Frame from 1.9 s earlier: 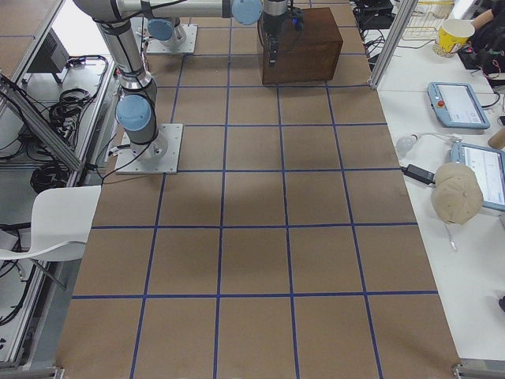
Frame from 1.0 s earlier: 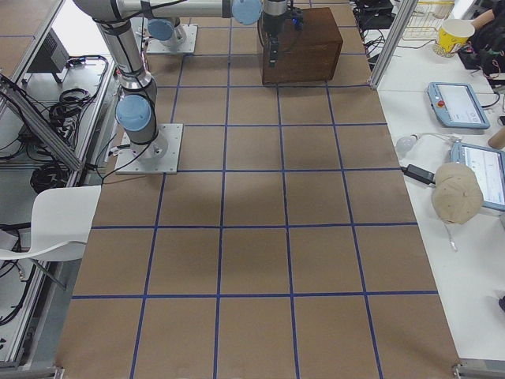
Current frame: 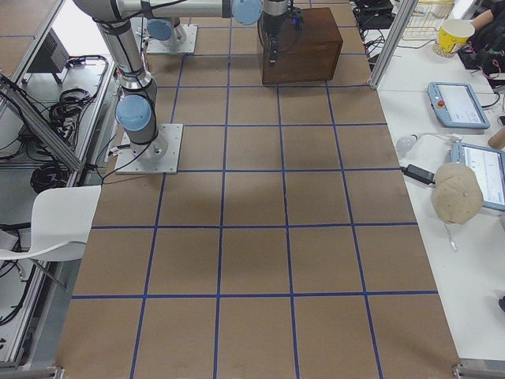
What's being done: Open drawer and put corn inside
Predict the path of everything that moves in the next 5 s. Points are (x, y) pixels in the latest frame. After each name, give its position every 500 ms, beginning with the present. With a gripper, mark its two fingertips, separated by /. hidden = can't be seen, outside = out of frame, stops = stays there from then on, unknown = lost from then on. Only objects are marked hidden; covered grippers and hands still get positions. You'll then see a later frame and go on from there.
robot's left gripper: outside outside outside outside/(277, 4) (281, 13)/(283, 19) (281, 20)/(283, 25) stops

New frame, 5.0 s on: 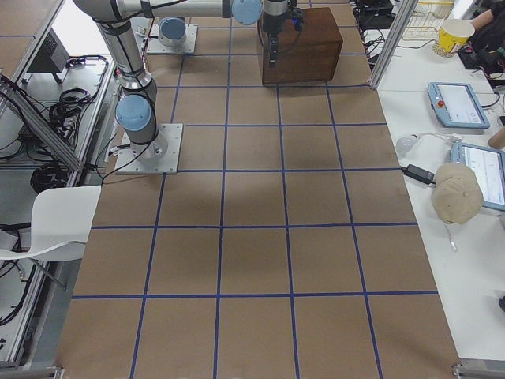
robot's left gripper: (281, 24)/(283, 27) (280, 20)/(283, 23) (279, 18)/(283, 21) (278, 16)/(282, 19) (276, 13)/(280, 16) (272, 1)/(274, 6) outside (266, 2)/(259, 7) (264, 9)/(254, 13) (262, 13)/(254, 15) (260, 14)/(257, 16)

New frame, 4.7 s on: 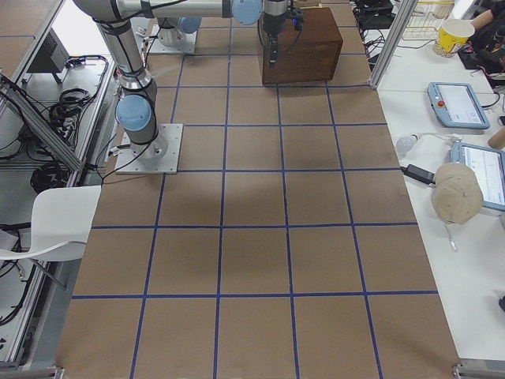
robot's left gripper: (261, 14)/(255, 16) (261, 13)/(258, 15) (269, 9)/(267, 10) (275, 3)/(273, 4) outside (281, 1)/(280, 3) (282, 5)/(282, 7) (282, 11)/(283, 14) (281, 9)/(285, 15) outside/(286, 7) outside

